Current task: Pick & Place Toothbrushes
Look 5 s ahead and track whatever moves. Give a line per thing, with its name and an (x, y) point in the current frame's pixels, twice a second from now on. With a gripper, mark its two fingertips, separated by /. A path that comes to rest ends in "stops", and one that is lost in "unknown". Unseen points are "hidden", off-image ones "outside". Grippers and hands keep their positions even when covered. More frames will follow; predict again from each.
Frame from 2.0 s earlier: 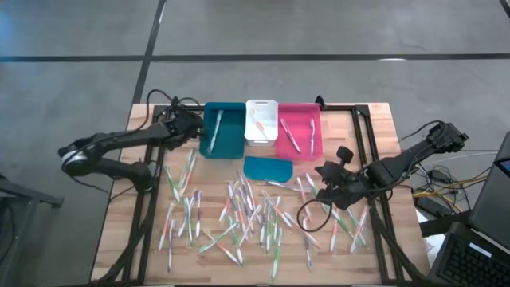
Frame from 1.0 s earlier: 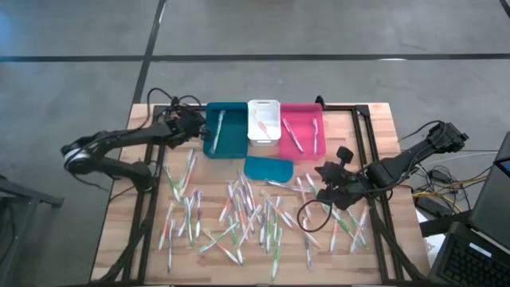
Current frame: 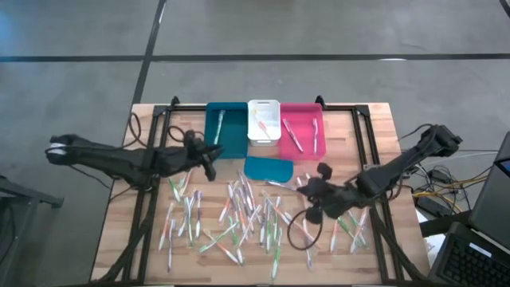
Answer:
orange and white toothbrush: (277, 210) (277, 210) (277, 210) (277, 210) (276, 209) (274, 208) (271, 198) (269, 165) (268, 129) (265, 117) (263, 115)
robot's right gripper: (297, 190)/(297, 190) (285, 219)/(285, 219) (281, 220)/(282, 216) (279, 218)/(283, 208) (277, 217)/(281, 209) (279, 214)/(280, 211) (278, 207)/(278, 205) (275, 168)/(276, 167) (274, 132)/(274, 131) (268, 123)/(269, 122) (266, 120)/(267, 119)

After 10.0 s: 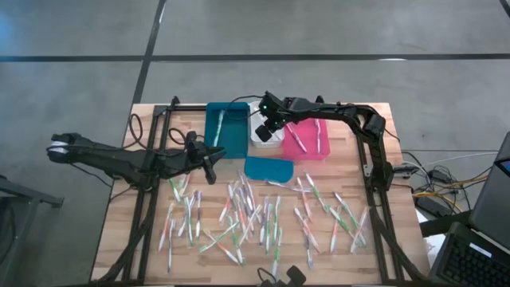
robot's left gripper: (224, 148)/(226, 151) (224, 148)/(226, 152) (224, 148)/(226, 152) (224, 148)/(226, 152) (224, 148)/(226, 152) (224, 148)/(226, 152) (224, 148)/(226, 152) (227, 165)/(228, 169) (205, 148)/(208, 151) (198, 159)/(201, 160) (177, 173)/(181, 172)
robot's right gripper: (268, 127)/(268, 127) (264, 126)/(267, 123) (281, 123)/(283, 121) (319, 126)/(319, 126) (334, 138)/(334, 138) (328, 140)/(328, 140) (325, 138)/(325, 138) (322, 128)/(322, 128) (310, 121)/(310, 121) (288, 120)/(288, 120) (289, 104)/(289, 104)

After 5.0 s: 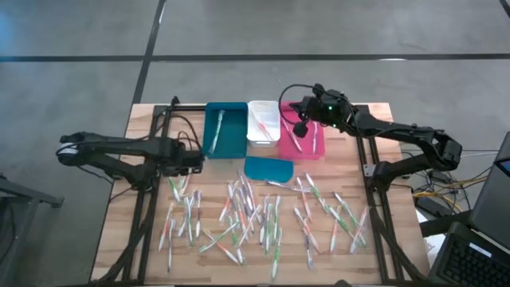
green and white toothbrush: (172, 184) (172, 184) (172, 184) (171, 184) (171, 184) (175, 186) (174, 187) (174, 187) (174, 188) (177, 180) (192, 153)
robot's left gripper: (177, 173)/(181, 172) (170, 187)/(174, 187) (171, 187)/(175, 187) (171, 188)/(175, 188) (171, 189)/(175, 189) (174, 191)/(178, 190) (172, 192)/(177, 192) (173, 191)/(179, 192) (173, 191)/(176, 191) (172, 189)/(175, 190) (188, 157)/(191, 157)

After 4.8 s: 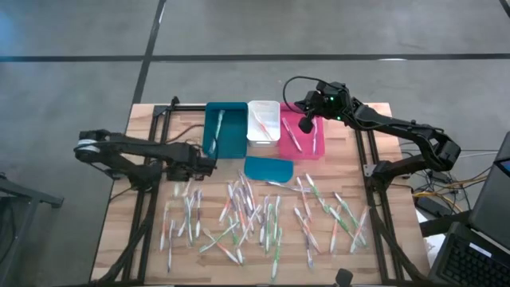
green and white toothbrush: (179, 175) (211, 119) (226, 100) (228, 115) (230, 127) stops
robot's left gripper: (176, 177)/(179, 177) (211, 124)/(213, 125) (225, 107)/(227, 108) (227, 119)/(229, 119) (228, 128)/(230, 129) (226, 129)/(229, 130) (225, 127)/(231, 129) (226, 116)/(231, 119) (231, 118)/(235, 121) (248, 131)/(249, 133) (248, 137)/(249, 140)
robot's right gripper: (294, 104)/(294, 104) (295, 106)/(295, 106) (296, 107)/(296, 107) (296, 108)/(296, 108) (296, 109)/(296, 109) (296, 109)/(296, 109) (296, 109)/(296, 109) (294, 111)/(294, 111) (287, 129)/(287, 129) (300, 145)/(300, 145) (308, 170)/(308, 170)

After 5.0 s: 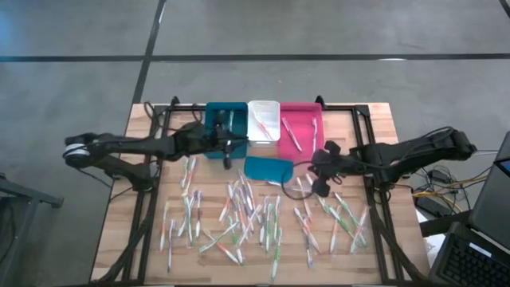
robot's left gripper: (248, 137)/(249, 140) (244, 142)/(244, 145) (244, 148)/(244, 151) stops
robot's right gripper: (308, 170)/(308, 170) (296, 184)/(295, 184) (285, 173)/(285, 173) (282, 181)/(280, 181) (287, 181)/(280, 183) (276, 186)/(272, 180) (282, 180)/(278, 181) (278, 179)/(277, 178) (285, 195)/(284, 189) (286, 191)/(286, 182) (286, 189)/(286, 186)

